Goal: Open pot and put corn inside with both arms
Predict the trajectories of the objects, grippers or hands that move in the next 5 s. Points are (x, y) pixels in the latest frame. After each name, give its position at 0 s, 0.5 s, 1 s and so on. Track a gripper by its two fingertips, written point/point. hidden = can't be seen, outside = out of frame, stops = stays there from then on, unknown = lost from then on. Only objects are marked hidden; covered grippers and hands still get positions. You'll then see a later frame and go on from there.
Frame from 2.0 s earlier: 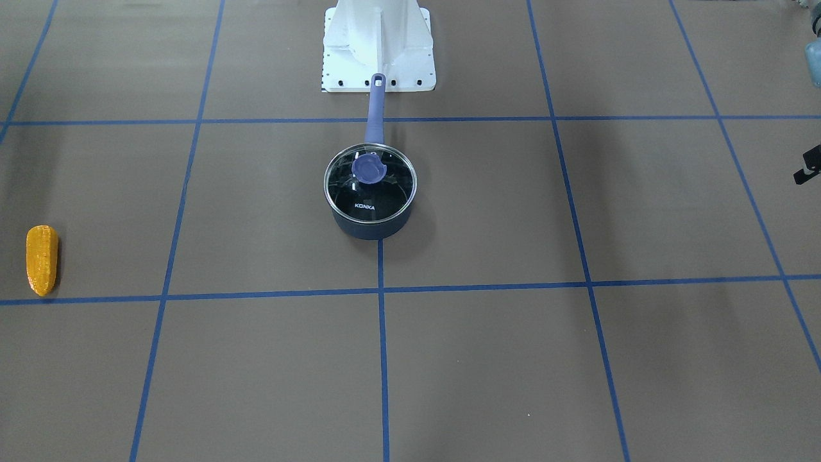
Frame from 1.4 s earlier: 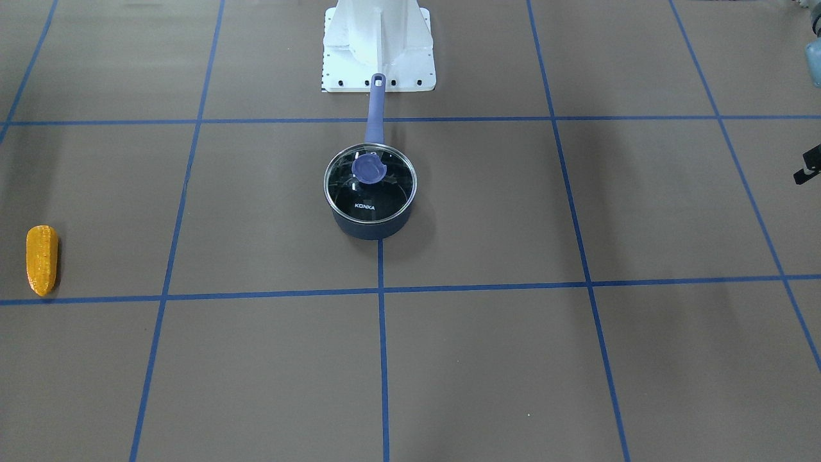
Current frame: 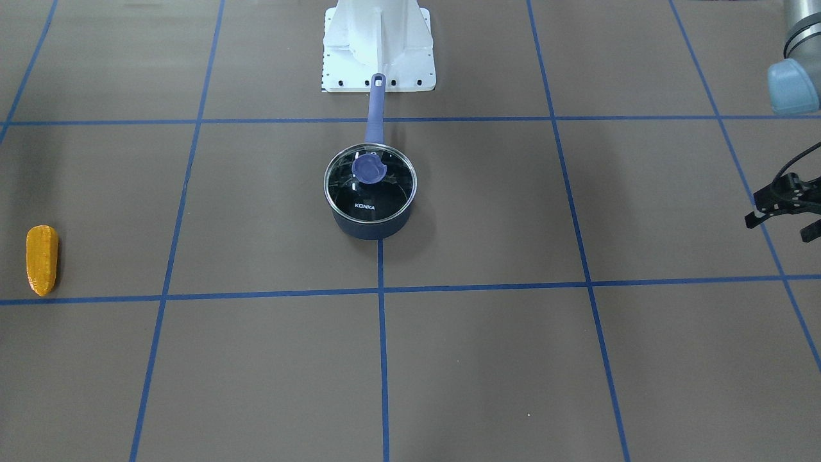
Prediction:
robot's left gripper: (803, 237)/(751, 224) (733, 251)/(681, 236) (661, 241)/(611, 231) (581, 230)/(528, 223) (517, 215)/(462, 209) (459, 212)/(404, 207) (425, 207)/(372, 200) (404, 188)/(354, 179) (398, 181)/(349, 173) stops

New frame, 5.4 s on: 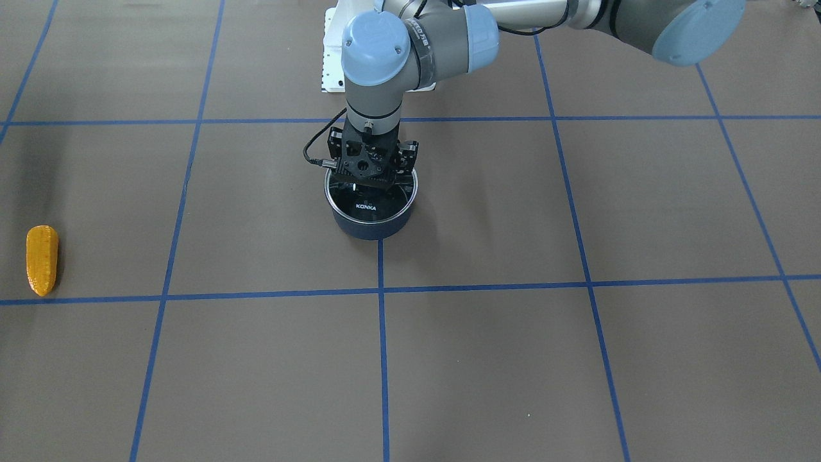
glass lid with blue knob: (371, 182) (371, 182) (371, 182) (370, 181) (369, 179) (368, 177) (383, 177) (428, 179) (473, 181) (511, 186) (548, 193)
robot's left gripper: (392, 176)/(354, 169) (390, 173)/(351, 166) (388, 172)/(353, 166) (388, 173)/(354, 167) (387, 173)/(354, 167) (384, 166)/(351, 160) (395, 157)/(362, 148) (436, 162)/(403, 152) (491, 167)/(457, 155) (541, 175)/(507, 160) (586, 185)/(551, 169)
robot's right gripper: outside outside outside outside outside outside outside (2, 240)/outside (31, 251)/outside (62, 255)/(8, 271) (66, 250)/(14, 266)

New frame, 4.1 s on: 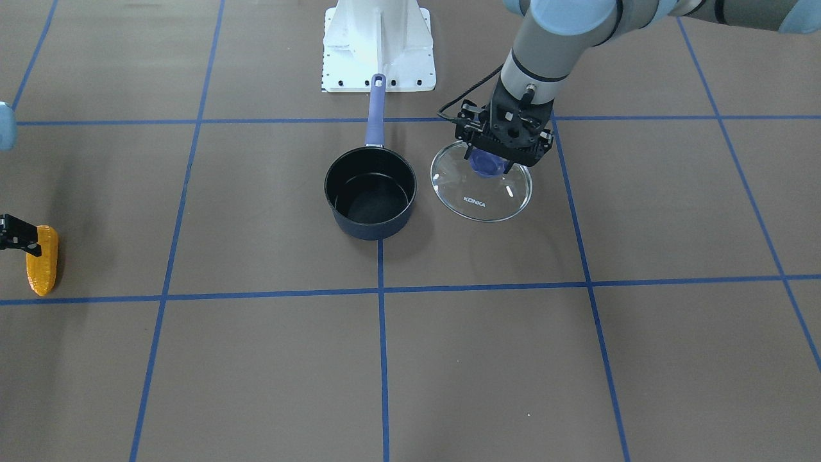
glass lid with blue knob: (481, 181) (518, 188) (555, 194) (577, 198) (583, 199) (597, 198) (627, 200) (638, 206) (644, 213) (650, 220) (647, 225)
yellow corn cob: (42, 259) (42, 259) (42, 259) (43, 262) (54, 266) (105, 260) (239, 225) (294, 206) (329, 190) (364, 174) (374, 171)
robot's left gripper: (501, 169)/(467, 156) (551, 177)/(517, 162) (591, 186)/(556, 170) (603, 190)/(568, 174) (606, 190)/(571, 174) (621, 189)/(587, 173) (654, 192)/(620, 176) (674, 190)/(640, 176) (681, 206)/(648, 193) (681, 218)/(650, 205) (667, 216)/(637, 204)
robot's right gripper: (37, 252)/outside (64, 254)/(11, 271) (66, 249)/(14, 265) (58, 253)/(31, 261) (65, 257)/(43, 265) (113, 251)/(91, 260) (254, 216)/(232, 223) (339, 180)/(319, 189) (377, 163)/(357, 172) stops

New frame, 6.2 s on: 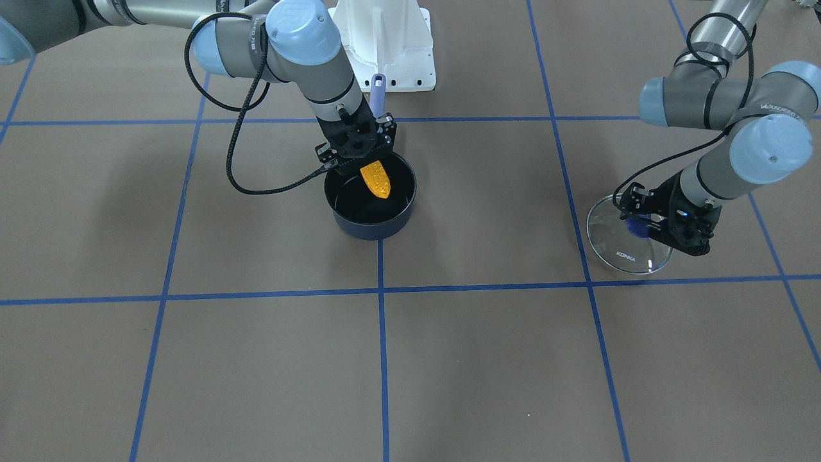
yellow corn cob: (373, 175) (378, 182) (382, 190) stops
robot's left gripper: (653, 229)/(624, 216) (653, 228)/(624, 216) (661, 230)/(619, 212) (691, 231)/(645, 213) (764, 230)/(711, 215) (814, 202)/(759, 191) outside/(770, 178) outside/(775, 175) outside/(788, 167) outside/(797, 166) outside/(798, 166)
robot's right gripper: (382, 164)/(361, 174) (392, 157)/(350, 178) (391, 159)/(348, 180) (362, 183)/(316, 201) (333, 202)/(285, 219) (325, 210)/(276, 227) (300, 222)/(248, 239) (205, 251)/(143, 265) (70, 277)/(0, 289) (7, 258)/outside outside

